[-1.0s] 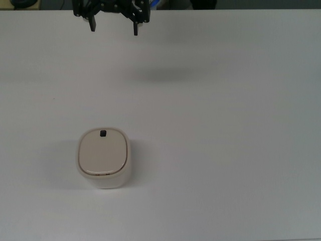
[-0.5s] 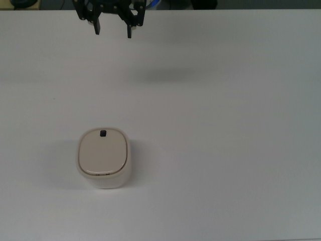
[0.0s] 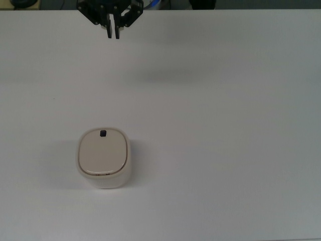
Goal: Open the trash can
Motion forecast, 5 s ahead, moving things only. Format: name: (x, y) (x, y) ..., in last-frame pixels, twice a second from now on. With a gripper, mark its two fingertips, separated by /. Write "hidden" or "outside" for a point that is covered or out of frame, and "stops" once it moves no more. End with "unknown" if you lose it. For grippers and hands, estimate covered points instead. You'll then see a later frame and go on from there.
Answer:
beige trash can lid: (103, 152) (103, 152) (103, 152) (103, 152) (103, 152) (103, 152) (102, 152) (101, 154) (99, 161) stops
gripper: (111, 36)/(118, 36) (114, 53)/(114, 53) (113, 80)/(113, 80) (108, 119)/(108, 119) (108, 138)/(109, 138) (99, 139)/(100, 139) (99, 141)/(99, 141) (92, 124)/(92, 124) (110, 63)/(111, 63) (133, 31)/(149, 31) (111, 25)/(148, 27)

